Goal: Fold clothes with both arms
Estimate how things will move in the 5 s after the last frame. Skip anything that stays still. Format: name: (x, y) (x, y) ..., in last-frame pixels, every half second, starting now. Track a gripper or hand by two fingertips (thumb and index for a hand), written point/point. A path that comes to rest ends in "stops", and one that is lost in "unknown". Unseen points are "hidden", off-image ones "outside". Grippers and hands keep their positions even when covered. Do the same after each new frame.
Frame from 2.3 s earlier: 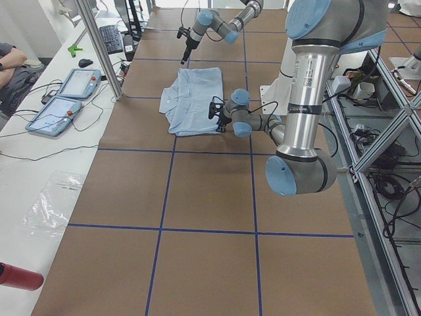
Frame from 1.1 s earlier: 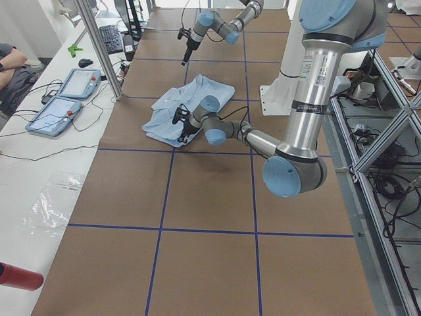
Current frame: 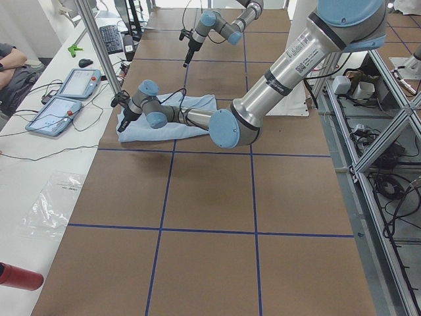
robot's left gripper: (120, 131)/(122, 128) (124, 141)/(132, 130) (127, 143)/(136, 131) (128, 144)/(137, 131) (128, 144)/(138, 131) (129, 144)/(138, 131) stops
robot's right gripper: (184, 67)/(186, 60) (175, 79)/(177, 70) (176, 96)/(177, 84) (188, 103)/(184, 89) (195, 105)/(190, 92) (199, 106)/(194, 93) (201, 106)/(196, 93) (203, 106)/(198, 94) (201, 104)/(197, 94) (196, 96)/(194, 90) (192, 89)/(190, 84)

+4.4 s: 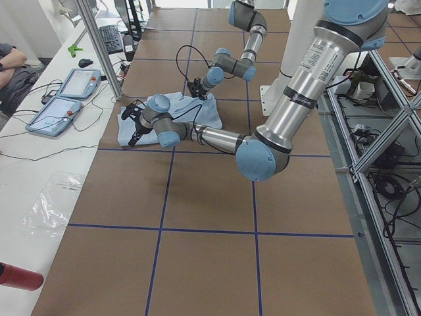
robot's right gripper: (197, 97)/(194, 92) (192, 89)/(190, 84) (195, 97)/(193, 90) (205, 100)/(203, 94) (205, 100)/(203, 95) (207, 101)/(205, 96) (208, 101)/(206, 98) (204, 97)/(204, 97) (203, 89)/(203, 89) (206, 85)/(206, 83) (198, 86)/(196, 78)

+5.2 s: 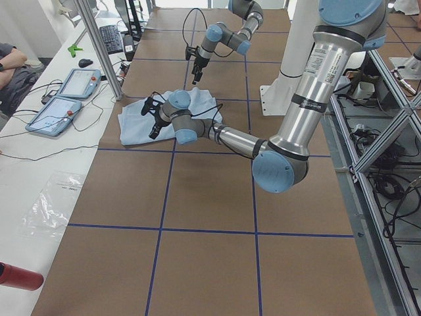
robot's left gripper: (148, 137)/(155, 123) (189, 130)/(190, 114) (209, 129)/(206, 115) (215, 127)/(212, 115) (216, 127)/(213, 117) (217, 126)/(215, 118) (218, 126)/(216, 119) (217, 124)/(216, 123) stops
robot's right gripper: (194, 85)/(193, 75) (190, 82)/(191, 74) (189, 82)/(191, 74) (189, 82)/(191, 74) (189, 82)/(191, 74) (189, 82)/(191, 74) (189, 82)/(191, 74) (192, 84)/(196, 78) (201, 92)/(209, 88) (208, 97)/(217, 93) (209, 100)/(216, 97)

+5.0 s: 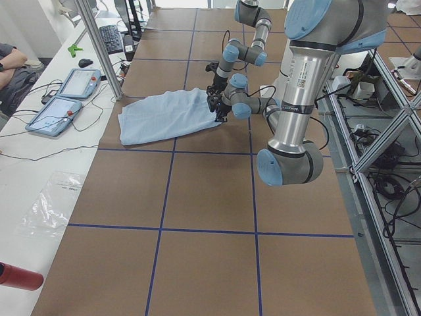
light blue shirt: (169, 117) (169, 117) (169, 117) (169, 117) (169, 117) (178, 113) (189, 109) (199, 105) (201, 104) (200, 105) (195, 108)
robot's left gripper: (216, 121)/(216, 121) (216, 122)/(216, 121) (216, 122)/(216, 121) (216, 122)/(216, 122) (216, 122)/(216, 122) (217, 117)/(217, 116) (222, 99)/(222, 99) (236, 84)/(236, 84) (239, 82)/(239, 82) (224, 91)/(224, 91) (201, 100)/(200, 100)
robot's right gripper: (209, 99)/(216, 97) (209, 100)/(215, 98) (209, 101)/(215, 98) (208, 102)/(213, 101) (210, 102)/(210, 102) (209, 99)/(209, 99) (217, 83)/(217, 83) (236, 69)/(236, 69) (230, 71)/(230, 71) (207, 77)/(208, 77) (189, 87)/(189, 87)

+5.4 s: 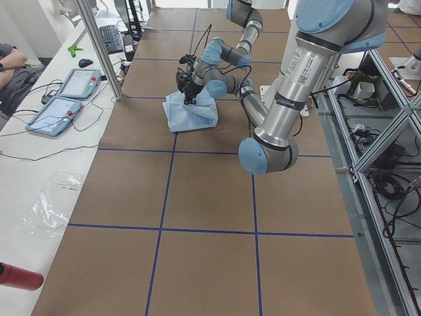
robot's left gripper: (186, 105)/(186, 105) (172, 115)/(172, 115) (168, 123)/(168, 121) (169, 124)/(171, 114) (173, 130)/(178, 116) (173, 154)/(184, 140) (189, 197)/(200, 178) (201, 223)/(208, 201) (205, 235)/(213, 213) (197, 230)/(206, 208) (190, 219)/(200, 197)
robot's right gripper: (181, 92)/(181, 92) (177, 96)/(177, 96) (173, 100)/(173, 100) (164, 97)/(167, 95) (158, 84)/(165, 77) (163, 51)/(165, 43) (176, 15)/(175, 8) (196, 11)/(196, 5) (204, 13)/(204, 8) (209, 13)/(209, 8) (210, 9)/(210, 4)

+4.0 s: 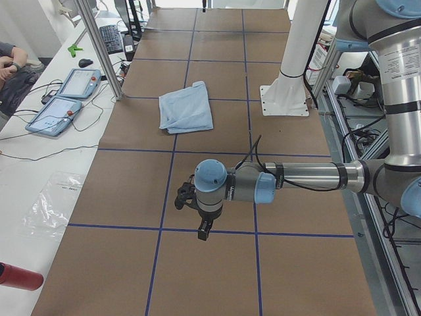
hand on the left: (10, 59)/(13, 62) (12, 59)/(16, 64) (14, 60)/(18, 65) (15, 60)/(20, 67) (16, 60)/(21, 67) stops
hand on the right: (1, 72)/(4, 79) (2, 73)/(5, 80) (4, 73)/(6, 80) (5, 73)/(7, 81) (4, 73)/(8, 81) (4, 73)/(8, 80) (6, 73)/(10, 81) (8, 74)/(12, 82) (9, 74)/(13, 82) stops
robot's left gripper: (205, 235)/(213, 213) (197, 230)/(206, 208) (190, 219)/(200, 197) (187, 216)/(197, 194) (188, 217)/(198, 196) (189, 219)/(200, 197) (190, 220)/(200, 199) stops
robot's right gripper: (204, 13)/(204, 8) (209, 13)/(209, 8) (210, 9)/(210, 4) stops

